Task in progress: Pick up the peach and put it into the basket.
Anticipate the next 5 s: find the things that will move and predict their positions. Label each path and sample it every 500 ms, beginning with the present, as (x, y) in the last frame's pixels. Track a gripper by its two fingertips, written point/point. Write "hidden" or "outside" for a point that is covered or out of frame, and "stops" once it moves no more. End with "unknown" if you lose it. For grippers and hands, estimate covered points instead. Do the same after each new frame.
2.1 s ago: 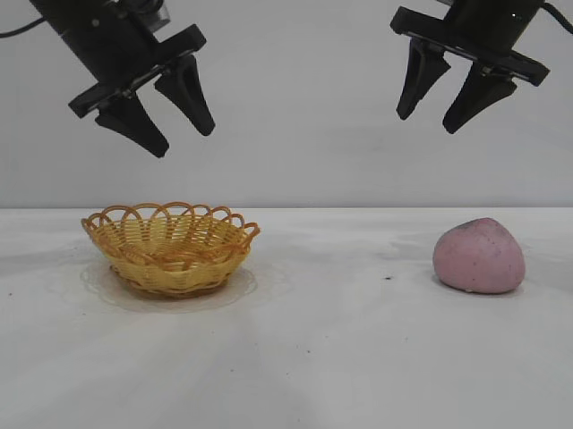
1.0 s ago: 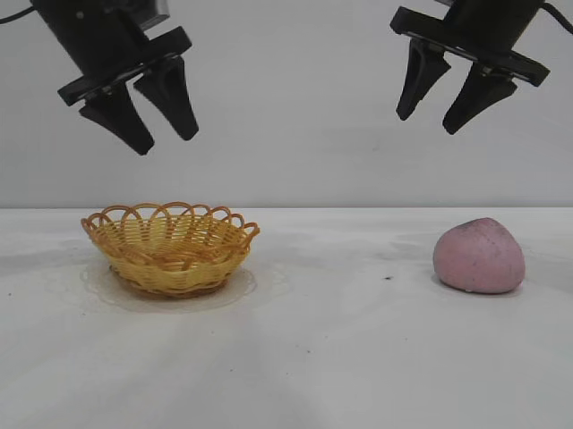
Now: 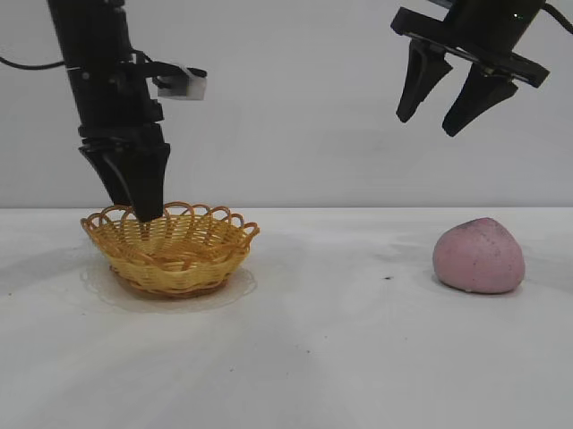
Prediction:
yellow wicker basket: (171, 249) (169, 247) (195, 225) (255, 168) (295, 212) (306, 243) (305, 254) stops
left gripper: (126, 209)/(149, 219) (129, 226)/(148, 236) (137, 209)/(147, 211) (163, 158)/(174, 154) (193, 217)/(204, 210) (200, 254)/(223, 240) (162, 270)/(250, 222) (88, 186)/(146, 164) (17, 152)/(27, 149) outside outside

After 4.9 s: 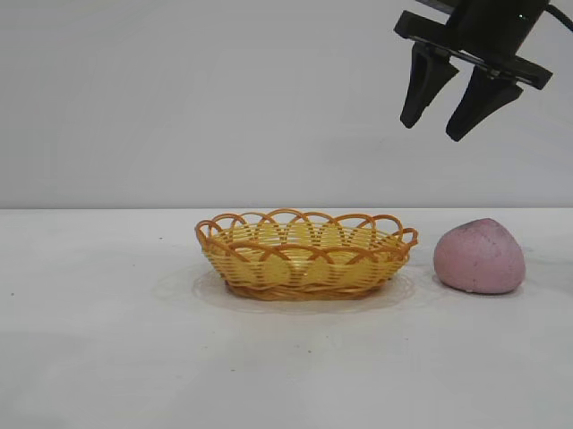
pink peach: (479, 256) (479, 256) (479, 256) (479, 256) (479, 256) (479, 256) (481, 263) (474, 208) (339, 155) (318, 233) (318, 243)
right gripper: (407, 126)/(454, 139) (407, 126)/(454, 139) (410, 128)/(458, 141) (416, 134)/(460, 148) (432, 138)/(469, 150) (459, 174)/(498, 184) (473, 245)/(504, 245) (468, 193)/(485, 189) (342, 134)/(360, 128) (308, 190)/(336, 194) (328, 157)/(385, 164)

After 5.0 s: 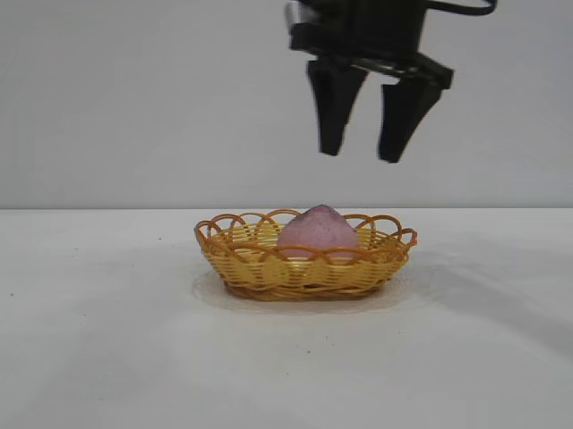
right gripper: (329, 154)/(389, 161) (461, 146)/(522, 153) (551, 73)/(563, 79) outside outside outside outside outside outside outside outside

